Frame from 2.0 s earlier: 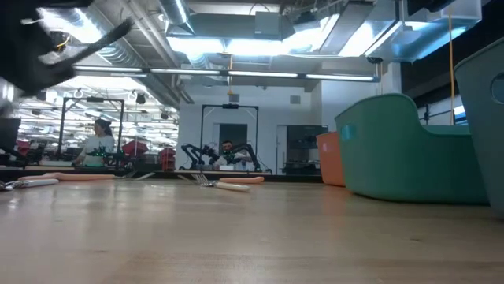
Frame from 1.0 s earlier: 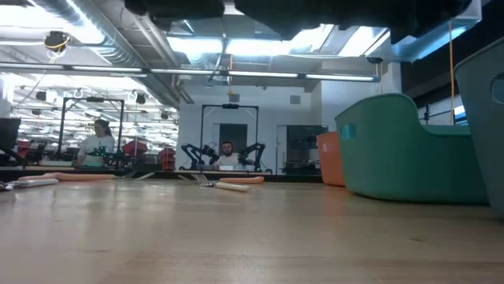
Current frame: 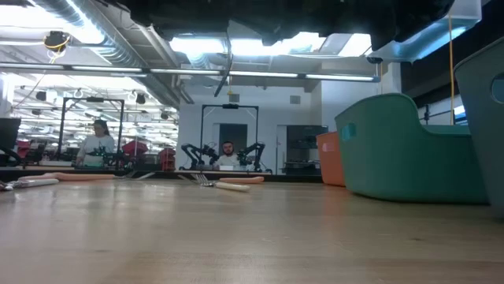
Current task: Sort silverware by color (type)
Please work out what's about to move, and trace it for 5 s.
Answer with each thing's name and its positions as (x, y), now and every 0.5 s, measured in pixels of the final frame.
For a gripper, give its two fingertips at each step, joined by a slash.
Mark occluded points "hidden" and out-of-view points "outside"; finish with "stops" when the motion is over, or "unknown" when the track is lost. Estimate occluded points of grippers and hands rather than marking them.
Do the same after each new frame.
gray-handled utensil: (226, 62) (235, 28) (320, 40) (344, 86) hidden hidden hidden hidden hidden hidden hidden
robot's left gripper: (226, 26)/(225, 23) (212, 57)/(210, 54) (212, 58)/(209, 55) (212, 58)/(210, 55) stops
robot's right gripper: (212, 3)/(212, 4) (242, 21)/(242, 21) (314, 47)/(314, 47) (340, 92)/(340, 92) (352, 127)/(352, 127) (357, 139)/(360, 137) (310, 102)/(318, 104) (264, 92)/(274, 99) (239, 142)/(252, 144) (221, 173)/(236, 174) (224, 184)/(235, 184)

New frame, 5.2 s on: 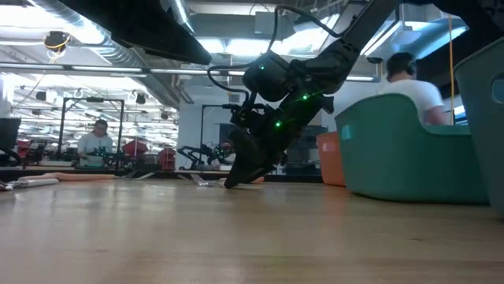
white-handled fork: (220, 184) (221, 183) (230, 183) (232, 163) (233, 152) (250, 117) (300, 88) (370, 84) (427, 121) hidden hidden
robot's left gripper: (209, 60)/(206, 57) (209, 60)/(206, 57) (202, 42)/(198, 37) (175, 3)/outside (182, 24)/(177, 18) (182, 27)/(177, 21) (181, 27)/(176, 21) (181, 28)/(176, 21) (181, 28)/(176, 22) (182, 29)/(177, 22) (182, 32)/(176, 24)
robot's right gripper: (227, 188)/(236, 188) (232, 192)/(233, 192) (234, 186)/(235, 185) (232, 162)/(233, 162) (231, 159)/(232, 159) (247, 116)/(248, 117) (295, 77)/(295, 77) (364, 78)/(364, 79) (422, 131)/(421, 132) (420, 143)/(418, 144) (368, 50)/(365, 62)

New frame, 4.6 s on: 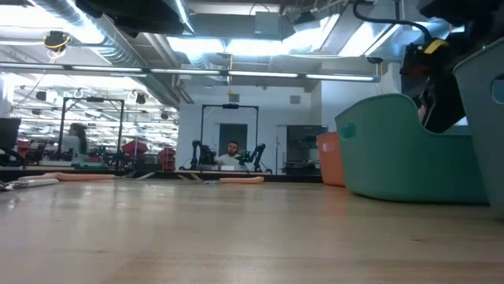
white-handled fork: (221, 180) (221, 180) (221, 180) (221, 180) (221, 180) (221, 180) (221, 180) (221, 180) (221, 180) (219, 180) (220, 167)
robot's left gripper: (182, 29)/(177, 23) (182, 33)/(176, 25) (214, 34)/(214, 30) (218, 70)/(225, 68) (216, 94)/(224, 93) (205, 110)/(212, 109) (212, 139)/(219, 139) (223, 165)/(229, 165) (221, 180)/(227, 180) (220, 182)/(221, 182) (222, 163)/(223, 163)
robot's right gripper: (422, 141)/(419, 142) (348, 37)/(346, 50) (301, 49)/(302, 56) (289, 18)/(285, 29) (287, 18)/(283, 28) (286, 15)/(282, 24) (287, 20)/(283, 27) (289, 26)/(284, 32) (289, 27)/(284, 33) (289, 28)/(284, 34) (292, 38)/(287, 44)

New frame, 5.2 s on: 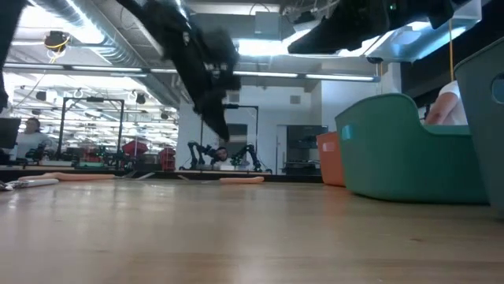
white-handled fork: (222, 140) (224, 97) (225, 85) (225, 85) (225, 85) (276, 68) (370, 67) hidden hidden hidden hidden
robot's left gripper: (225, 137)/(226, 137) (227, 95)/(227, 95) (231, 81)/(230, 82) (232, 79)/(232, 80) (233, 78)/(232, 79) (218, 66)/(216, 68) (213, 69)/(210, 71) (213, 69)/(210, 71) (213, 69)/(210, 71) (213, 72)/(211, 74) (214, 73)/(212, 74)
robot's right gripper: (292, 46)/(288, 51) (289, 53)/(289, 55) (262, 67)/(264, 68) (243, 70)/(245, 70) (244, 71)/(245, 70) (284, 56)/(284, 57) (393, 38)/(390, 42) (406, 92)/(405, 95) (399, 125)/(398, 127) (380, 77)/(382, 86) (368, 95)/(379, 102)

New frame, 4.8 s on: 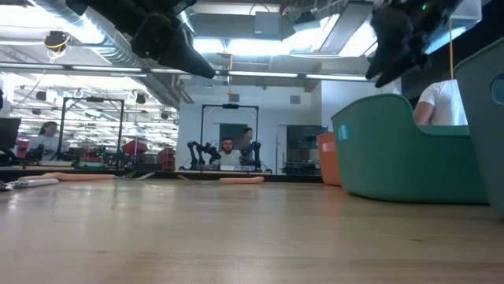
orange-handled fork: (224, 181) (224, 181) (224, 181) (224, 181) (224, 181) (224, 181) (224, 181) (223, 181) (219, 165) (217, 122) (216, 89)
robot's left gripper: (213, 74)/(212, 75) (214, 74)/(213, 75) (215, 82)/(214, 83) (213, 96)/(214, 98) (212, 113)/(215, 113) (216, 159)/(219, 159) (217, 182)/(220, 183) (215, 186)/(215, 186) (210, 168)/(210, 168) (201, 123)/(200, 124) (204, 97)/(202, 97)
robot's right gripper: (367, 80)/(376, 87) (370, 115)/(382, 121) (366, 128)/(378, 132) (358, 124)/(368, 127) (300, 74)/(306, 81) (253, 70)/(253, 74) (250, 84)/(250, 86) (256, 93)/(256, 95) (268, 100)/(269, 102) (280, 83)/(276, 87) (264, 62)/(260, 70)

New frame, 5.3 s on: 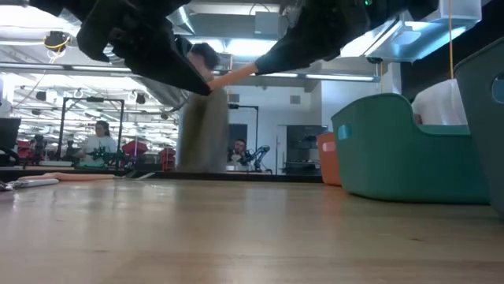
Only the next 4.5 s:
orange-handled fork: (214, 84) (214, 81) (214, 83) (299, 43) (376, 3) hidden hidden hidden hidden hidden
robot's left gripper: (209, 91)/(207, 91) (212, 86)/(210, 85) (213, 85)/(208, 83) (196, 63)/(189, 60) (194, 66)/(187, 63) stops
robot's right gripper: (256, 65)/(255, 72) (256, 62)/(254, 64) (256, 63)/(254, 65) (323, 24)/(319, 29) outside outside outside outside outside outside

